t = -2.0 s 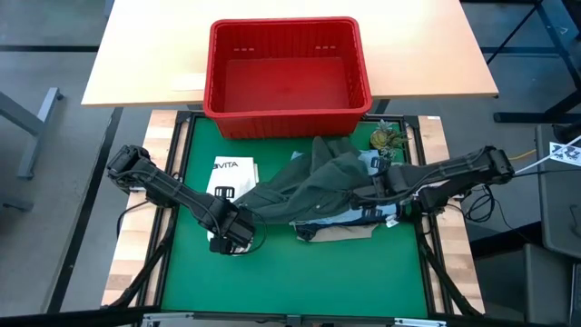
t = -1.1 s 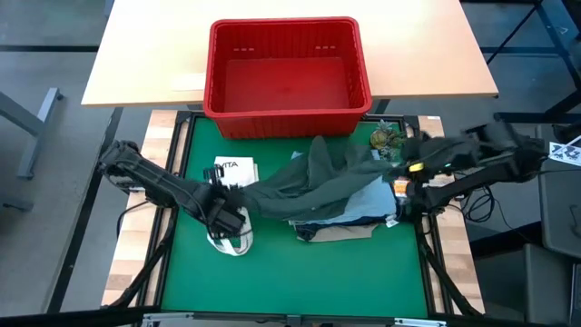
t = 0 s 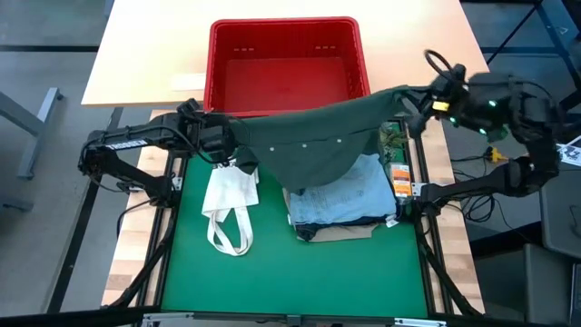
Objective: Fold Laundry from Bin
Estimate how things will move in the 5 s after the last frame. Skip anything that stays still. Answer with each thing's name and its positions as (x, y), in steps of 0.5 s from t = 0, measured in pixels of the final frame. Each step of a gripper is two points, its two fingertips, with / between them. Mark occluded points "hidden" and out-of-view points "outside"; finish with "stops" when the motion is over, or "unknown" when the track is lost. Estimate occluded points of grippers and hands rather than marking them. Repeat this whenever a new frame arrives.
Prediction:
dark green shirt: (316, 136) (306, 129) (297, 125) (306, 152) (310, 172) (311, 183) (311, 193) (309, 200) (308, 201) stops
left gripper: (239, 124)/(240, 128) (231, 123)/(232, 126) (224, 123)/(225, 127) (235, 161)/(235, 165) (235, 192)/(236, 195) (235, 213)/(235, 216) (234, 232)/(234, 235) (235, 248)/(235, 251) (238, 254)/(236, 258) (248, 246)/(243, 252) (260, 236)/(251, 244)
right gripper: (404, 89)/(405, 93) (396, 84)/(396, 88) (389, 83)/(389, 86) (403, 124)/(404, 127) (417, 170)/(418, 174) (416, 192)/(417, 195) (414, 208)/(416, 210) (411, 213)/(413, 216) (410, 213)/(412, 216) (404, 211)/(409, 216) (399, 209)/(405, 215)

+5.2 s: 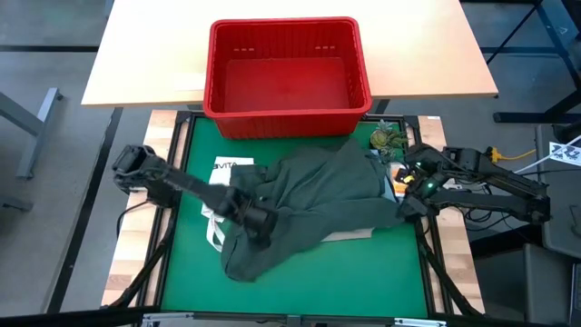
left gripper: (264, 233)/(254, 242) (268, 191)/(254, 198) (265, 177)/(250, 181) (262, 177)/(250, 180) (258, 174)/(251, 176) (254, 171)/(250, 172) (250, 170)/(246, 171) (244, 172)/(240, 173) (245, 181)/(241, 181) (246, 186)/(242, 187) (245, 188)/(242, 189)
right gripper: (397, 208)/(404, 215) (376, 190)/(385, 199) (368, 184)/(374, 193) (365, 183)/(371, 192) (362, 180)/(367, 189) (359, 174)/(363, 184) (358, 164)/(357, 174) (354, 159)/(354, 169) (345, 150)/(346, 162) (352, 146)/(357, 159) (353, 147)/(357, 156)

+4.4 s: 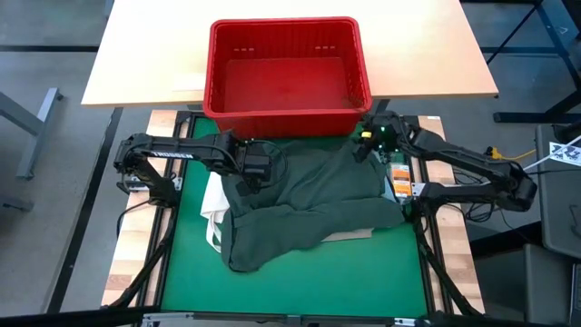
dark green shirt: (300, 197) (300, 198) (301, 199) (302, 201) (306, 205) (309, 209) stops
left gripper: (246, 185)/(242, 186) (245, 188)/(242, 188) (245, 190)/(241, 191) (243, 194)/(240, 195) (239, 203)/(236, 205) (235, 212)/(232, 215) stops
right gripper: (352, 145)/(357, 159) (353, 147)/(357, 157) (354, 148)/(357, 154) (357, 150)/(360, 154) (371, 156)/(374, 160) (385, 162)/(387, 165) (391, 165)/(394, 169) (384, 164)/(390, 170) (374, 158)/(380, 164) (363, 152)/(368, 156) (353, 146)/(356, 149)

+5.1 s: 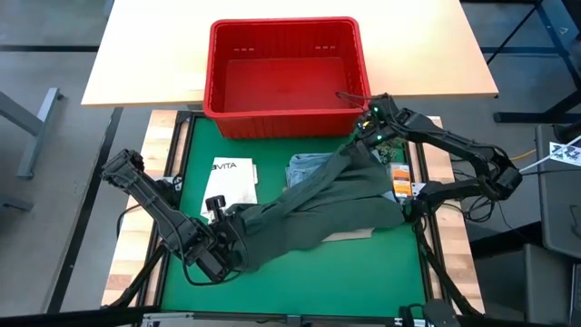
dark green shirt: (311, 209) (308, 199) (304, 190) (302, 184) (302, 182) (304, 187) (308, 196) (312, 205) stops
left gripper: (233, 216)/(231, 219) (238, 184)/(236, 188) (239, 159)/(237, 163) (239, 143)/(237, 146) (239, 139)/(237, 143) (238, 153)/(236, 156) (237, 176)/(235, 180) (236, 200)/(234, 203) (237, 213)/(234, 216) (241, 225)/(232, 229) (247, 234)/(234, 239)
right gripper: (350, 144)/(353, 147) (346, 117)/(349, 119) (350, 102)/(352, 105) (355, 96)/(356, 100) (355, 93)/(357, 97) (362, 105)/(364, 108) (378, 131)/(379, 134) (393, 158)/(395, 160) (399, 169)/(401, 172) (397, 176)/(402, 182) (396, 181)/(404, 189)

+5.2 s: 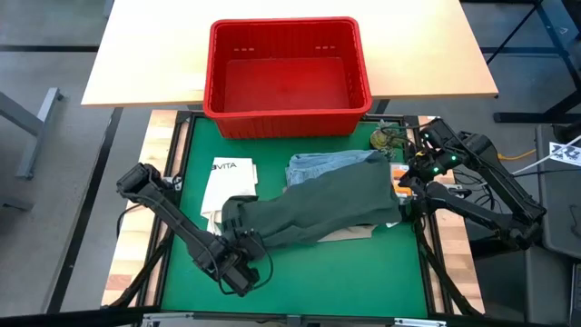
left gripper: (250, 235)/(236, 241) (261, 226)/(248, 234) (272, 217)/(260, 226) (290, 203)/(282, 216) (304, 191)/(300, 207) (312, 183)/(308, 199) stops
right gripper: (397, 181)/(405, 190) (396, 180)/(405, 189) (396, 179)/(404, 189) (396, 181)/(404, 191) (401, 179)/(406, 188) (396, 163)/(404, 172) (376, 156)/(386, 163) (369, 156)/(379, 163) stops

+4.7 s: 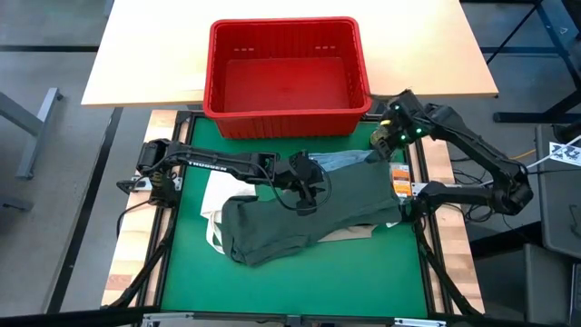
left gripper: (312, 183)/(309, 200) (312, 183)/(309, 200) (315, 181)/(312, 198) (329, 171)/(326, 186) (342, 160)/(341, 174) (353, 147)/(353, 158) (364, 145)/(364, 156) (366, 147)/(365, 157) (365, 152)/(365, 158) (365, 157)/(364, 160) (364, 160)/(364, 163)

